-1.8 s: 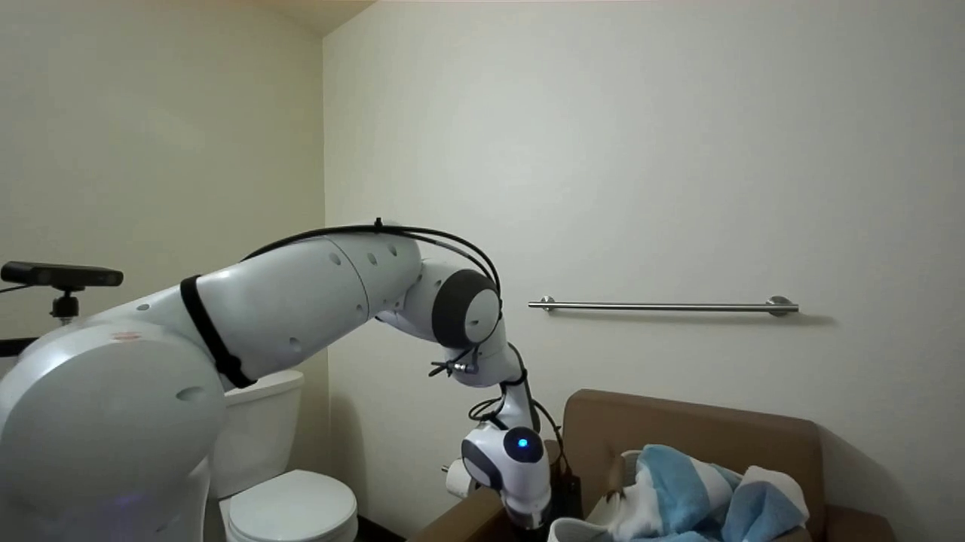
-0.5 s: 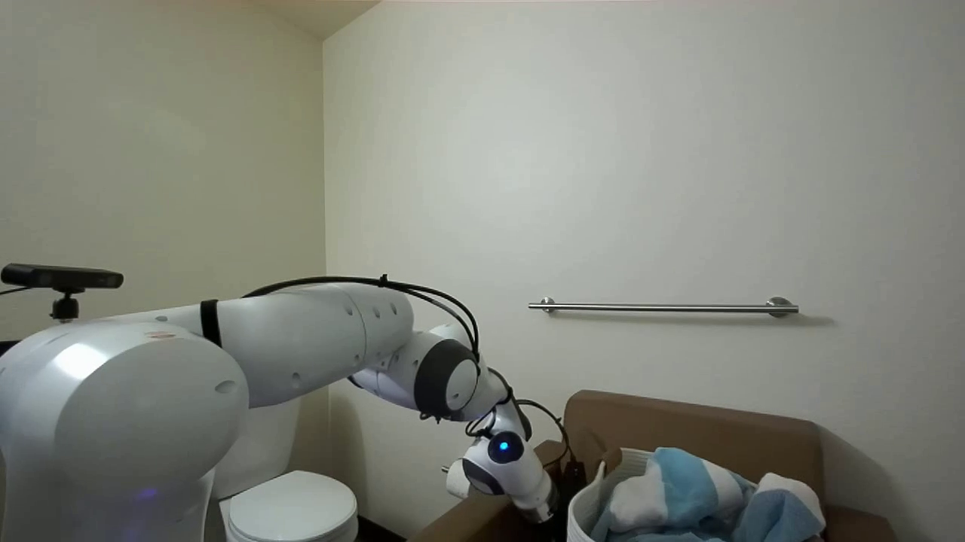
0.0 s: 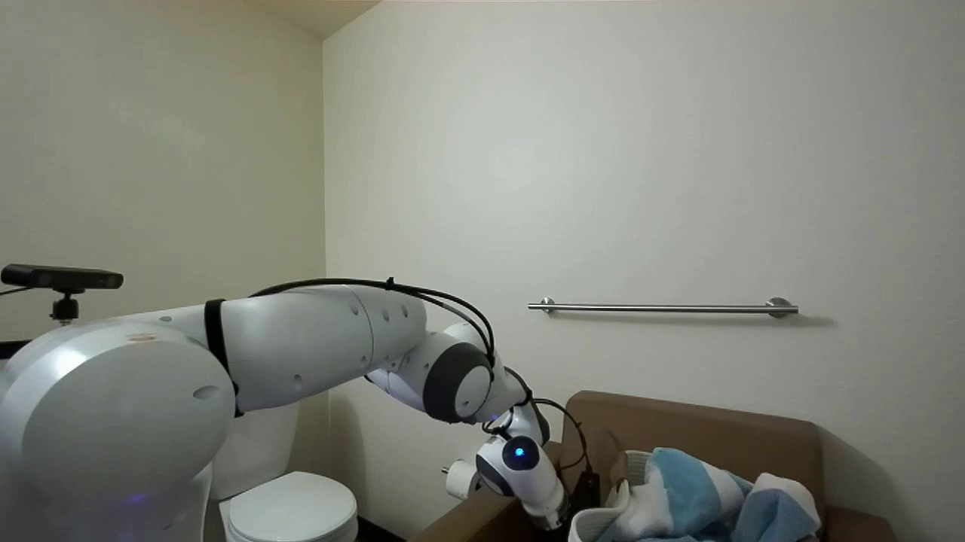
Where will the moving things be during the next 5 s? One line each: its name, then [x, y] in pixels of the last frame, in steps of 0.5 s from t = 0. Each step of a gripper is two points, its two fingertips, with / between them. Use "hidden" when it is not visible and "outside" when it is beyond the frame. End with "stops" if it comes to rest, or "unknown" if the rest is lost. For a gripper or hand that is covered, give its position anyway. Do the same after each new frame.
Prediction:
gripper: [575, 532]/outside [567, 539]/outside [558, 537]/outside outside outside outside outside outside outside outside outside

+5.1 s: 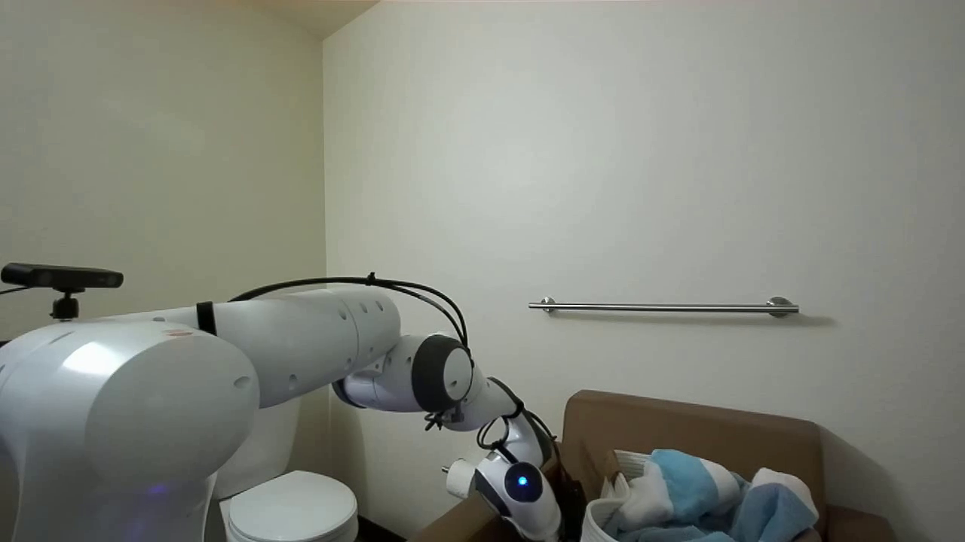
gripper: outside outside [553, 536]/outside [545, 527]/[547, 532] [545, 534]/outside [553, 526]/outside [540, 540]/outside outside outside outside [573, 527]/outside

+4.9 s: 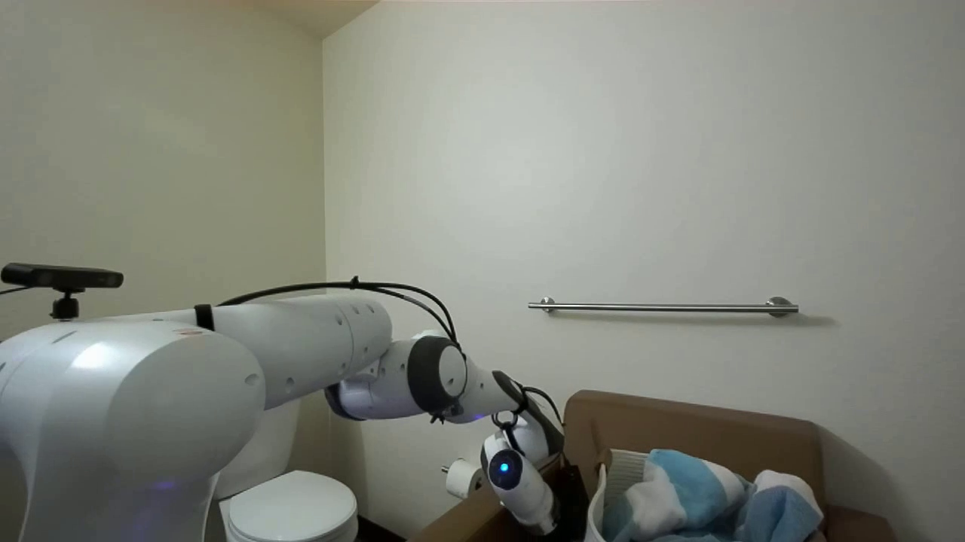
gripper: outside [560, 531]/outside outside outside [552, 535]/outside [569, 501]/[564, 540] [570, 493]/[557, 528] [588, 519]/outside outside [565, 527]/outside [551, 537]/outside

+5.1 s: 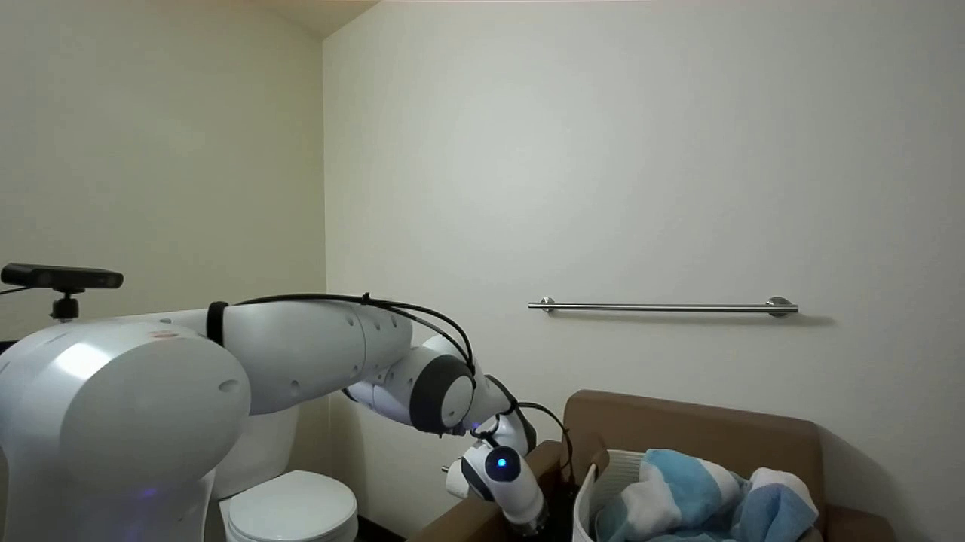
gripper: [554, 536]/outside [563, 537]/outside outside outside outside [575, 520]/outside outside outside outside outside outside

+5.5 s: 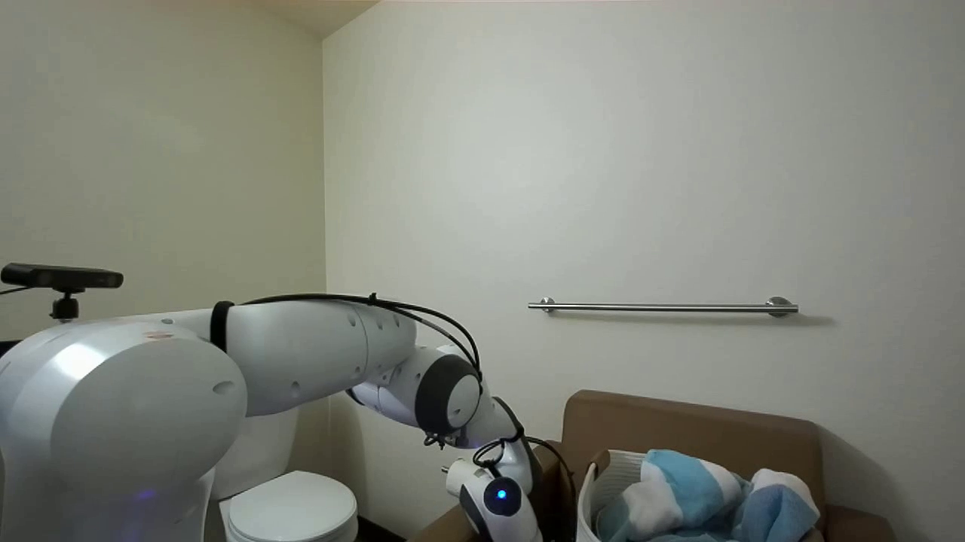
gripper: outside outside outside outside [559, 527]/[559, 532] [553, 511]/[554, 517] [547, 499]/[548, 503] [559, 495]/[560, 499] [548, 485]/[549, 490] [544, 489]/[545, 493] [542, 452]/[544, 456]

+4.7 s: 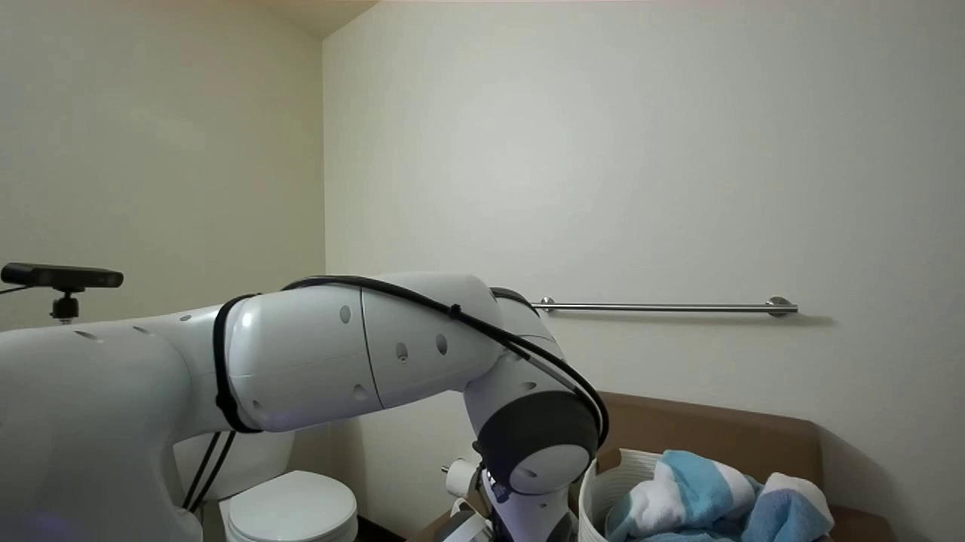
light green towel: hidden [555, 514] [542, 490] [540, 474] [535, 471] [521, 458] [494, 417] [492, 407] [492, 407] [470, 383] [461, 347]
gripper: [545, 484]/[546, 488] [533, 415]/[536, 419] [530, 338]/[532, 342] [540, 304]/[543, 308] [533, 323]/[536, 326] [508, 299]/[510, 303] [474, 228]/[477, 232] [480, 232]/[482, 235] [475, 235]/[476, 238] [444, 227]/[446, 229] [462, 190]/[464, 191]

